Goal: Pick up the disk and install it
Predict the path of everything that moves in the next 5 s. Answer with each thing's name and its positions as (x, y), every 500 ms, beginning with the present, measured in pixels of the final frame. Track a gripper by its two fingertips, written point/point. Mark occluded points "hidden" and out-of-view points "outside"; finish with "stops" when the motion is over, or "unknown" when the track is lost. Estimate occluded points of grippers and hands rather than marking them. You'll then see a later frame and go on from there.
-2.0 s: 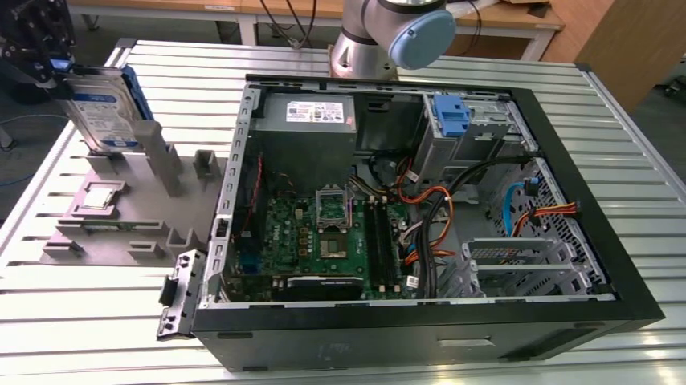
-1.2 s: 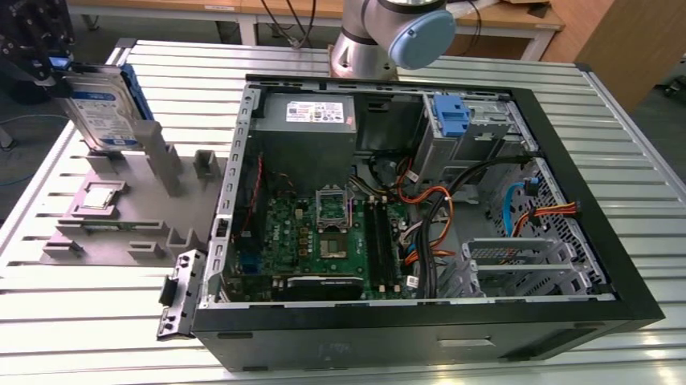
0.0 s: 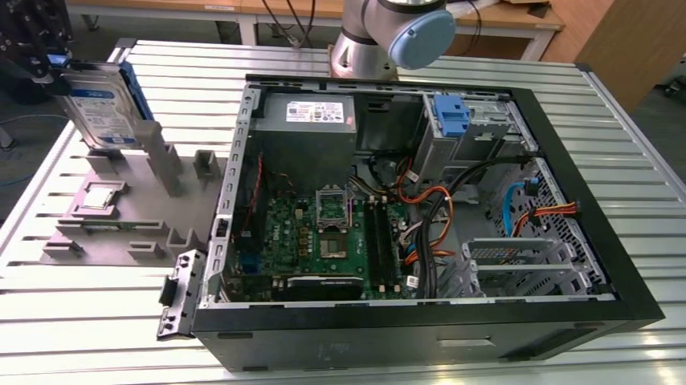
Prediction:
gripper: (72, 86)/(62, 100) (70, 84)/(61, 97) (69, 82)/(59, 95) (68, 81)/(59, 94) (67, 80)/(58, 93) (67, 79)/(57, 92) stops

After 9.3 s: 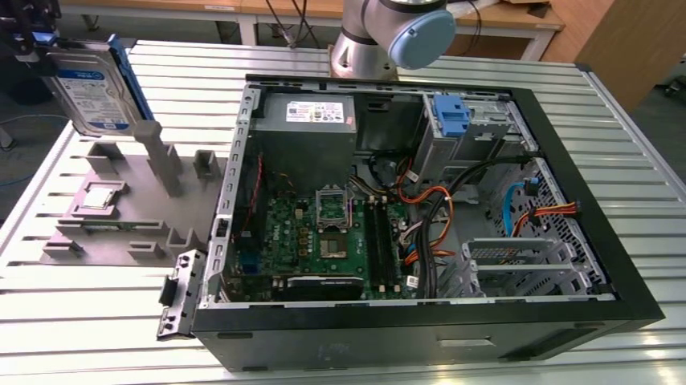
gripper: (60, 67)/(49, 80) (59, 67)/(49, 80) (59, 66)/(49, 79) (58, 65)/(48, 78) (58, 65)/(47, 78) (54, 59)/(44, 72) stops

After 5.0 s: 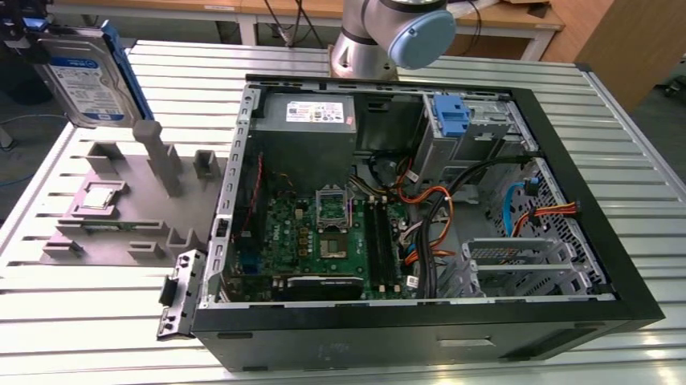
hard disk in blue caddy: (92, 79) (92, 78) (91, 77) (90, 75) (90, 74) (89, 72) (87, 69) (85, 66) (83, 63) (81, 58) (79, 54)
gripper: (52, 55)/(41, 68) (51, 54)/(40, 67) (51, 53)/(39, 66) (49, 51)/(38, 64) (49, 50)/(37, 63) (48, 48)/(36, 61) (46, 45)/(34, 58) (43, 42)/(31, 55) (41, 38)/(29, 50) (38, 33)/(25, 46) (34, 28)/(22, 40)

